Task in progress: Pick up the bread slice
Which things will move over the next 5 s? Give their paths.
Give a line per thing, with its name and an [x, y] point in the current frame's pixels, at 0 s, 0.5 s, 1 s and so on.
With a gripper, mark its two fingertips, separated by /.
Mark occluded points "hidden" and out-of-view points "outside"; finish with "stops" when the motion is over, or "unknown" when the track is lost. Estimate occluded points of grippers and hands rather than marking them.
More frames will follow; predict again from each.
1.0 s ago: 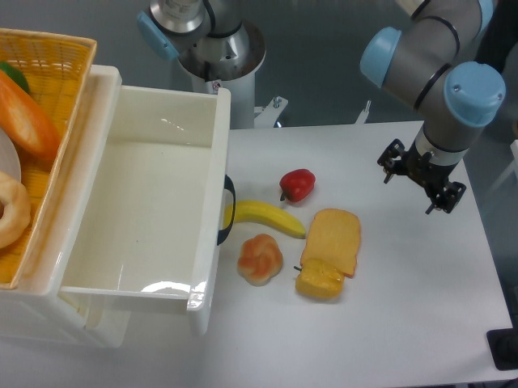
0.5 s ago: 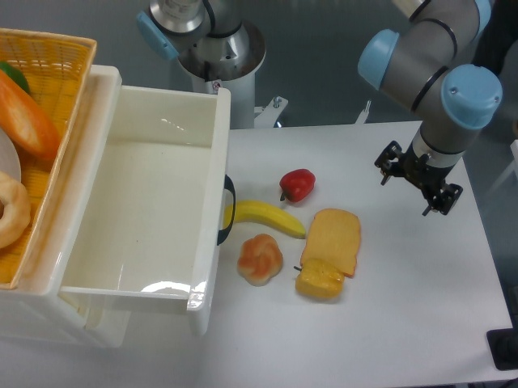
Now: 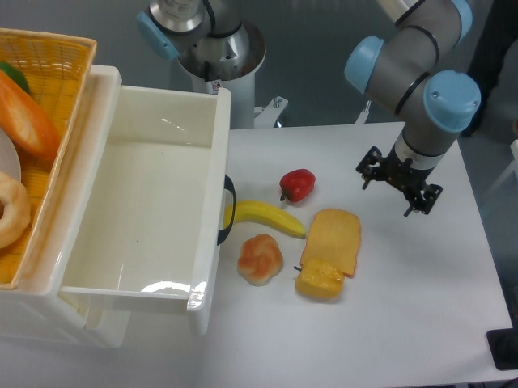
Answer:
gripper: [405, 212]/[368, 186] [381, 221]/[342, 202] [362, 238]/[324, 221] [357, 239]/[319, 222] [356, 235]/[318, 219] [354, 236]/[317, 219] [352, 235]/[316, 219] [358, 235]/[321, 219] [363, 235]/[326, 219] [367, 237]/[329, 221] [372, 238]/[334, 222]

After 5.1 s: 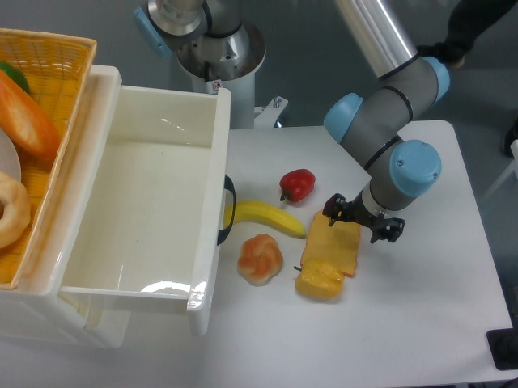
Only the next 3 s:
bread slice: [332, 242] [332, 242] [333, 243] [335, 245] [337, 247] [358, 254] [383, 258]
yellow bell pepper: [320, 280] [320, 280] [320, 280] [320, 280] [320, 280] [321, 287] [322, 291]
gripper: [372, 238]/[334, 222] [372, 239]/[333, 224] [365, 240]/[328, 225] [358, 239]/[331, 228] [346, 234]/[346, 234] [356, 234]/[356, 234] [391, 240]/[391, 240]

